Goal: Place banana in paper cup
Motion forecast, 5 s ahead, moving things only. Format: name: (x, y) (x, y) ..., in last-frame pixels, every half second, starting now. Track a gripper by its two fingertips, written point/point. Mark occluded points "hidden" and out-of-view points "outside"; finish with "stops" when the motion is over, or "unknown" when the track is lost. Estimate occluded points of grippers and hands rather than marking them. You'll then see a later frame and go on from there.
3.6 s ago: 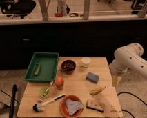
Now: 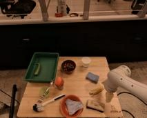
yellow banana: (97, 91) (97, 91) (97, 91) (97, 91) (97, 91) (97, 90) (97, 87) (97, 84) (97, 81) (96, 79) (96, 76)
robot's right gripper: (108, 101)/(103, 85) (107, 103)/(102, 87) (106, 103)/(102, 87) (106, 103)/(100, 87) (105, 101)/(98, 86) (103, 97)/(98, 89) (101, 91)/(100, 90) (103, 87)/(103, 86) (102, 84)/(102, 83) (101, 80)/(101, 80) (100, 77)/(100, 76)

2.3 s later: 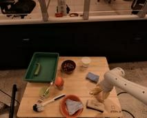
yellow banana: (97, 91) (97, 88) (97, 85) (97, 82) (96, 80) (96, 77) (96, 74) (96, 71) (96, 69) (95, 67) (94, 65)
robot's right gripper: (104, 99)/(98, 87) (101, 93)/(99, 90) (102, 89)/(102, 88) (104, 85)/(104, 84) (102, 82)/(101, 81) (100, 78)/(100, 77) (99, 75)/(99, 74) (98, 72)/(97, 71) (97, 69)/(96, 69) (96, 67)/(95, 66) (95, 64)/(94, 64)

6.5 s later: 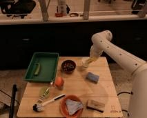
yellow banana: (92, 60) (91, 59) (90, 59) (89, 59) (88, 59) (86, 59) (86, 59) (85, 61) (85, 62) stops
robot's right gripper: (93, 60)/(93, 59) (92, 60)/(91, 59) (91, 60)/(91, 59) (90, 59)/(89, 59) (88, 59)/(87, 58) (89, 61)/(84, 56) (91, 64)/(82, 54) (91, 64)/(82, 55) (92, 64)/(82, 55) (93, 64)/(83, 55) (94, 64)/(84, 54)

